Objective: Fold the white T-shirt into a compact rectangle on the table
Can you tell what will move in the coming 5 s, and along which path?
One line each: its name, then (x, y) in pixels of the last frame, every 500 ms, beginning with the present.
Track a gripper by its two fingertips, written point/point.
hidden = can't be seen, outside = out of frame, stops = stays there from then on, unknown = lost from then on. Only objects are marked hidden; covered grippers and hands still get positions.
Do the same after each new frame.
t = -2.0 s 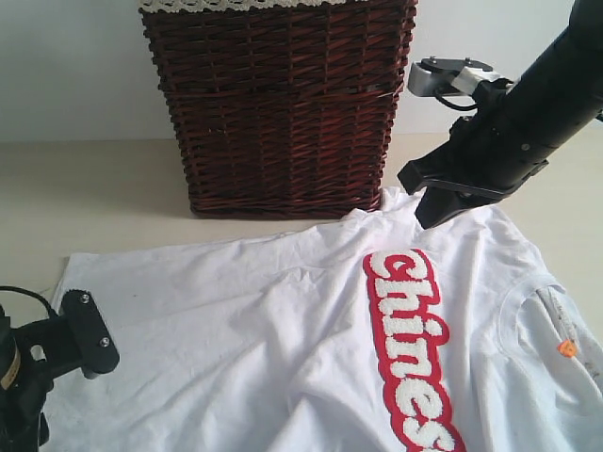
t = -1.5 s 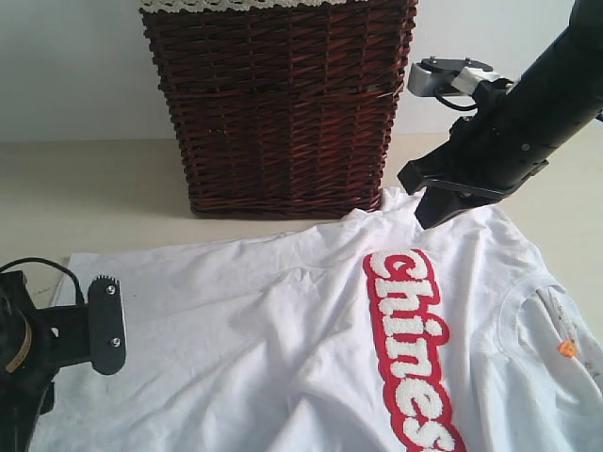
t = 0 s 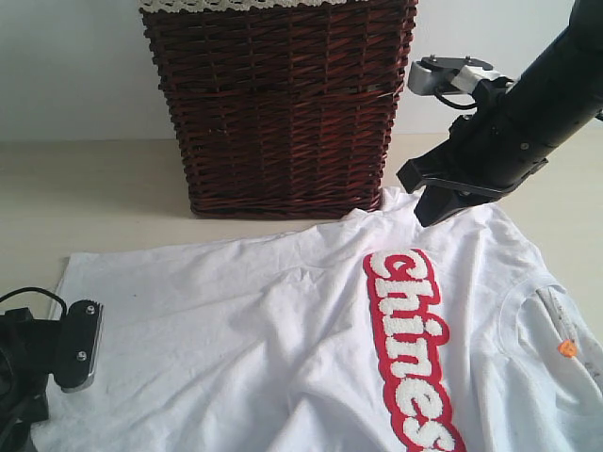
white T-shirt with red lettering: (337, 352) (331, 350) (298, 342) (279, 337) stops
robot's left gripper: (42, 416)/outside (46, 407)/outside (19, 312)/(18, 350) (24, 298)/(23, 335) (101, 240)/(101, 279) (148, 320)/(132, 368) (145, 357)/(145, 357) (260, 435)/(260, 436) outside outside outside
robot's right gripper: (419, 219)/(420, 219) (419, 219)/(420, 219) (423, 217)/(423, 217) (435, 218)/(435, 217) (430, 221)/(431, 221) (425, 227)/(425, 227) stops

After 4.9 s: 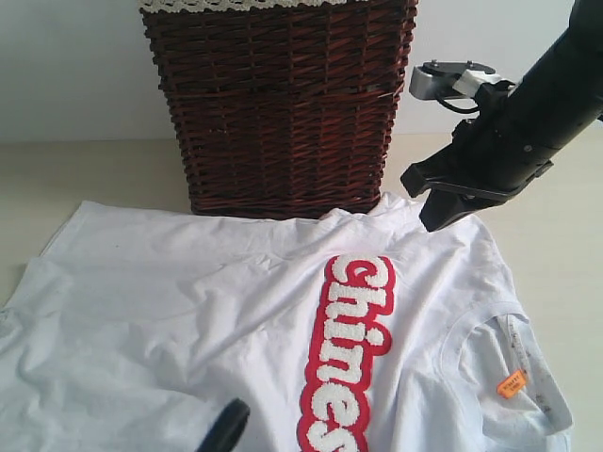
white T-shirt with red lettering: (279, 337) (279, 337) (284, 340) (290, 346) (292, 349) (297, 343) (301, 339) stops
robot's left gripper: outside outside outside outside (215, 370)/(216, 371) (97, 281)/(98, 281) (125, 260)/(125, 260) (147, 293)/(148, 294) (55, 349)/(67, 397) (74, 302)/(89, 389) (73, 303)/(88, 391)
robot's right gripper: (424, 224)/(425, 224) (425, 227)/(425, 227) (424, 224)/(425, 224) (428, 224)/(429, 224) (454, 262)/(454, 262) (462, 255)/(474, 253) (455, 222)/(466, 220) (475, 175)/(489, 173) (530, 356)/(542, 310) (549, 353)/(545, 300) (551, 377)/(535, 308)

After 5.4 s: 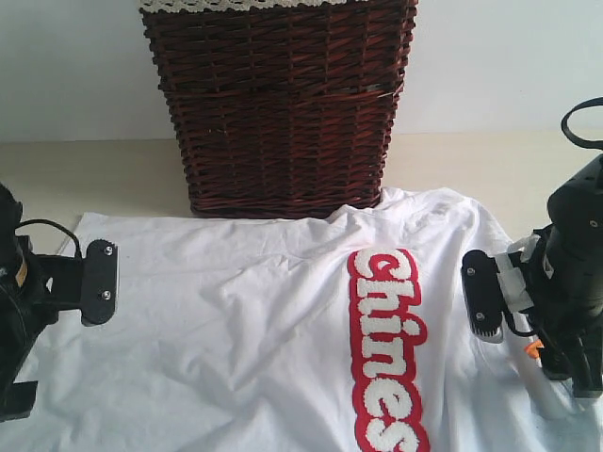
robot's left gripper: (34, 314)/(21, 412) (21, 308)/outside (46, 315)/(2, 401) (27, 316)/outside (27, 325)/outside (26, 324)/outside (29, 324)/outside (30, 323)/outside (30, 324)/outside (34, 323)/outside (30, 327)/outside
robot's right gripper: (553, 381)/(537, 315) (553, 382)/(539, 316) (554, 382)/(539, 316) (553, 381)/(539, 316) (553, 382)/(539, 316) (553, 381)/(538, 316) (553, 381)/(538, 316) (554, 385)/(538, 320) (554, 382)/(539, 324) (515, 331)/(514, 327) (513, 330)/(512, 325)

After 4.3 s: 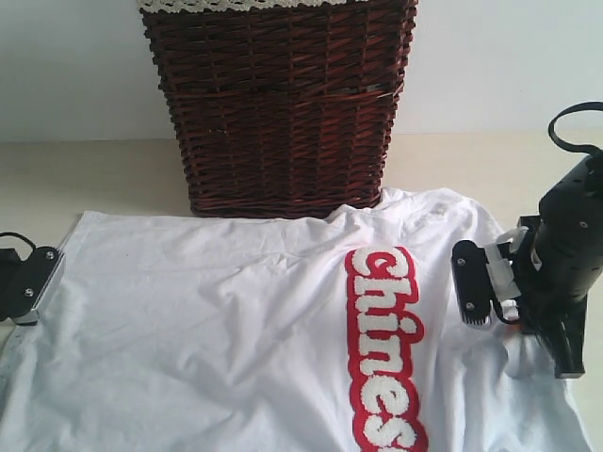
white T-shirt with red lettering: (297, 336) (296, 336) (296, 336) (296, 338) (297, 317) (301, 264) (305, 210) (312, 209) (315, 244) (300, 310) (292, 268)
robot's left gripper: (32, 324)/outside (33, 328)/outside (25, 341)/outside (18, 366)/(15, 373) (24, 359)/(22, 366) outside outside outside outside outside outside
robot's right gripper: (527, 347)/(522, 323) (513, 330)/(512, 325) (513, 330)/(512, 325) (513, 330)/(512, 325) (513, 325)/(512, 321) (542, 271)/(542, 266) outside outside outside outside (569, 170)/(572, 166)

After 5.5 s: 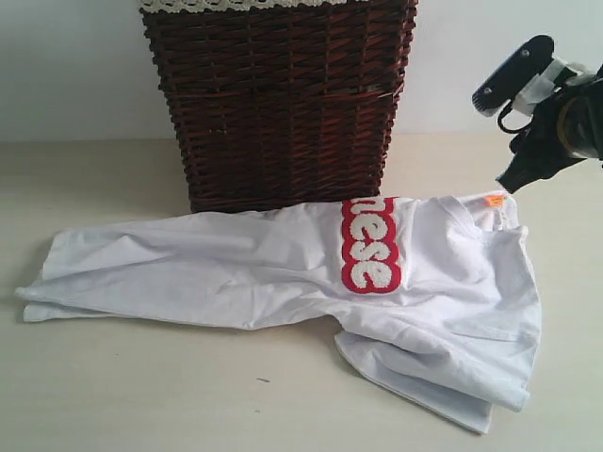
white T-shirt with red lettering: (332, 282) (332, 282) (332, 282) (331, 315) (330, 348) (320, 370) (320, 369) (313, 349) (316, 326) stops
robot's left gripper: outside (77, 295)/(78, 296) (104, 301)/(104, 301) (102, 343)/(103, 343) (75, 447)/(76, 447) (40, 415)/(40, 415) (60, 368)/(61, 368) (70, 328)/(71, 328) (73, 294)/(73, 294) (25, 204)/(25, 204) outside
robot's right gripper: (526, 150)/(565, 115) (492, 223)/(492, 223) (461, 288)/(461, 288) (471, 306)/(471, 306) (493, 359)/(493, 359) (500, 333)/(501, 333) (484, 280)/(484, 280) (492, 256)/(493, 256) (507, 239)/(507, 239) (516, 139)/(517, 139) outside

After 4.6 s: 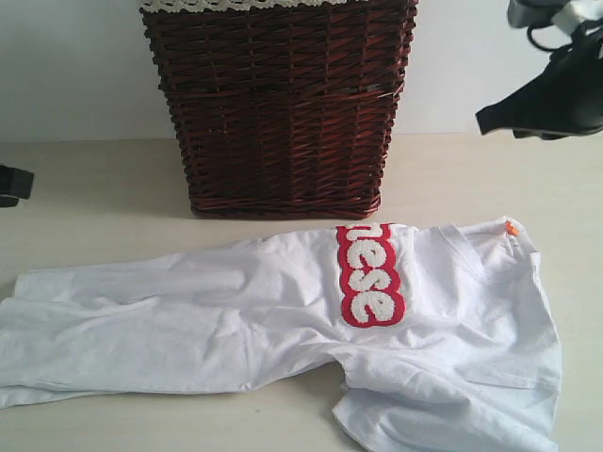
robot's left gripper: (15, 195)/(16, 195) outside outside outside outside outside outside outside stops
robot's right gripper: (520, 125)/(523, 124) outside outside outside outside outside outside outside outside outside outside

